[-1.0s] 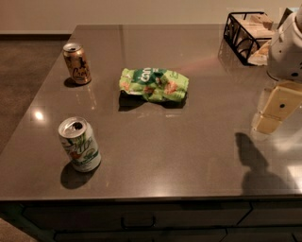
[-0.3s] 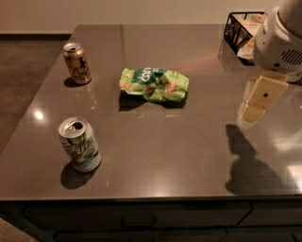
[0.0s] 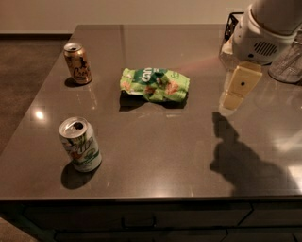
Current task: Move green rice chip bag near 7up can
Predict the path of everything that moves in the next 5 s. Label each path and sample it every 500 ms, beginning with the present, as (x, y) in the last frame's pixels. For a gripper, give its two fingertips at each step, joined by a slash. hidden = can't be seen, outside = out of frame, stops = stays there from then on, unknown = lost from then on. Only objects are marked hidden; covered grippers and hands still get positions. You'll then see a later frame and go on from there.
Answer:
green rice chip bag: (154, 85) (154, 85) (154, 85) (154, 85) (154, 85) (149, 95) (150, 102) (149, 113) (147, 130) (147, 138) (149, 146)
robot gripper: (226, 113)/(226, 96) (197, 103)/(199, 87) (171, 100)/(174, 85) (157, 103)/(162, 87) (153, 103)/(158, 87) (155, 99)/(157, 92) (158, 102)/(159, 97) (159, 111)/(161, 106) (159, 127)/(159, 121) (158, 133)/(159, 125) (158, 135)/(159, 121)

